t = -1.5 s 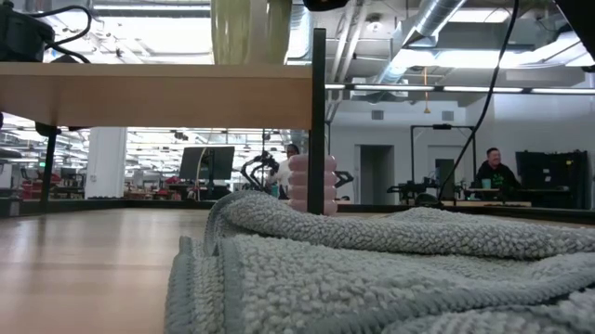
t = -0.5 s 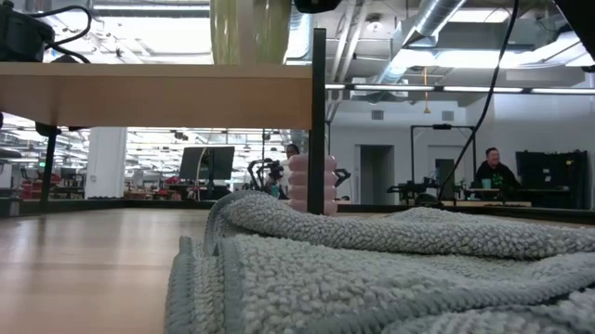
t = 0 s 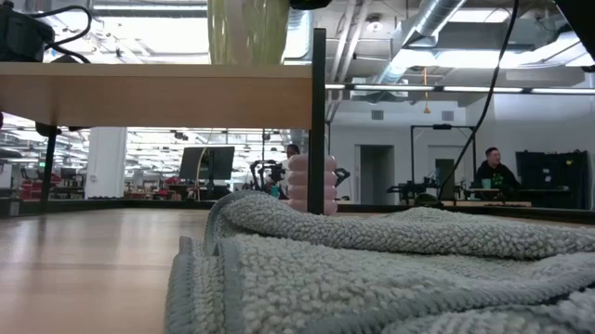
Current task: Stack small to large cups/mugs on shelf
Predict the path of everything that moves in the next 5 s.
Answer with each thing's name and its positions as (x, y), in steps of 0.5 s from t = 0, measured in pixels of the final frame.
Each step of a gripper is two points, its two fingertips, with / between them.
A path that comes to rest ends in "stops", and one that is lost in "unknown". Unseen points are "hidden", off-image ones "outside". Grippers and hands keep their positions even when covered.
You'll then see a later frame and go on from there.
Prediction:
robot's right gripper: outside outside outside outside outside outside (342, 28)/(343, 41) (338, 67)/(339, 79) (354, 68)/(355, 79) (374, 68)/(375, 80) (399, 56)/(397, 69)

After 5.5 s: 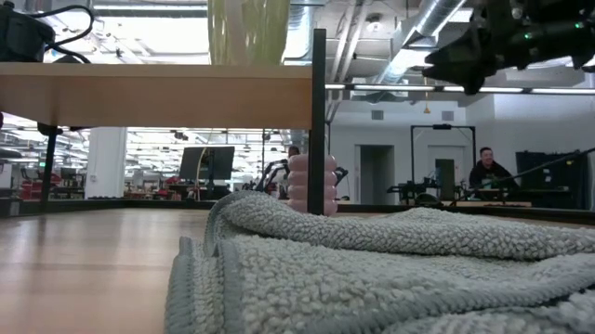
robot's left gripper: (111, 111)/(123, 106) (111, 111)/(123, 106) (111, 111)/(123, 106) (111, 107)/(123, 102) (128, 82)/(137, 78) (125, 91)/(134, 86) (124, 91)/(133, 85) (125, 68)/(134, 62) (141, 83)/(147, 75) (150, 86)/(154, 77) (173, 87)/(177, 80)
robot's right gripper: (425, 59)/(422, 73) (437, 79)/(433, 93) (444, 95)/(440, 108) (446, 95)/(441, 108) (444, 105)/(441, 116) (444, 108)/(442, 119) (444, 108)/(442, 119) (447, 126)/(444, 131) (449, 139)/(446, 143) (449, 139)/(446, 143) (446, 126)/(443, 131)

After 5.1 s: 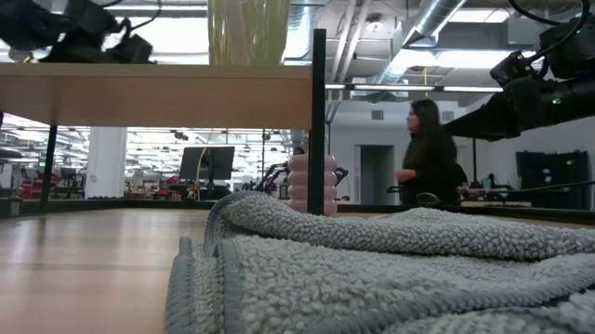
robot's left gripper: (181, 88)/(184, 81) (219, 78)/(221, 73) (245, 86)/(245, 83) (267, 90)/(267, 86) (281, 88)/(280, 86) (287, 87)/(287, 86) (287, 93)/(285, 93) (292, 111)/(290, 110) (298, 118)/(294, 121) stops

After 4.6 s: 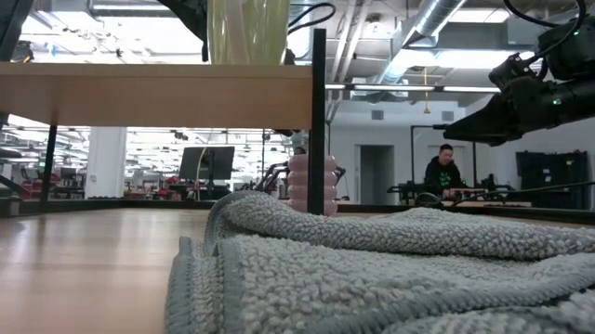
robot's left gripper: (300, 118)/(292, 121) (298, 128)/(289, 131) (304, 129)/(295, 133) (305, 136)/(296, 140) (296, 149)/(287, 153) (300, 150)/(291, 154) (304, 147)/(296, 151) (302, 149)/(293, 152) (302, 159)/(294, 162) (299, 162)/(297, 162) (298, 162)/(296, 163)

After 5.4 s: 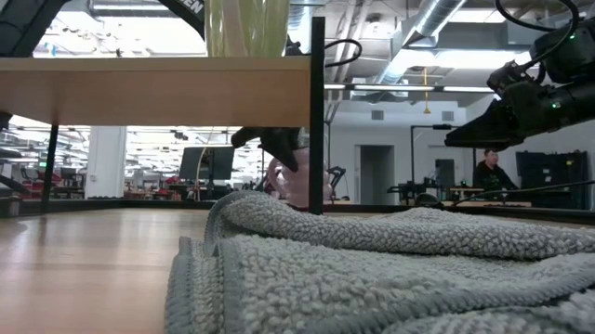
pink ribbed mug: (302, 178) (295, 178) (295, 153) hidden hidden hidden (204, 33) (188, 24) (161, 21) (150, 20) (144, 23)
robot's left gripper: (300, 155)/(299, 156) (296, 157)/(295, 158) (302, 131)/(302, 131) (300, 72)/(300, 72) (271, 40)/(271, 39) (240, 14)/(240, 13) (223, 8)/(225, 7) outside outside outside (185, 6)/(188, 5)
robot's right gripper: (447, 136)/(445, 143) (447, 136)/(445, 143) (447, 136)/(445, 142) (447, 136)/(445, 142) (445, 129)/(443, 137) (444, 124)/(442, 132) (444, 124)/(442, 132) (447, 135)/(445, 142) (447, 136)/(445, 143) (449, 142)/(447, 148) (449, 141)/(446, 146)

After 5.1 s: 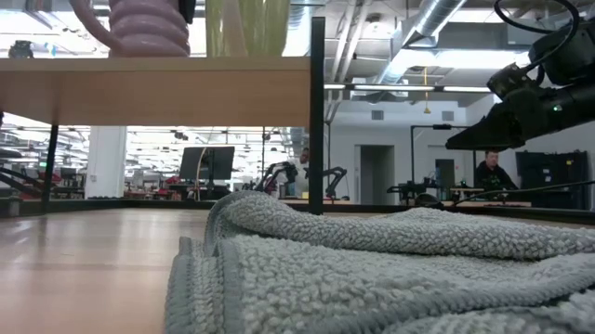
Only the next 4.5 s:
robot's left gripper: (185, 6)/(188, 5) (189, 10)/(192, 9) (189, 10)/(192, 9) (190, 16)/(193, 15) (190, 16)/(193, 16) (190, 20)/(193, 20) (185, 19)/(191, 18) (185, 18)/(191, 17) (193, 17)/(200, 15) (188, 18)/(203, 15)

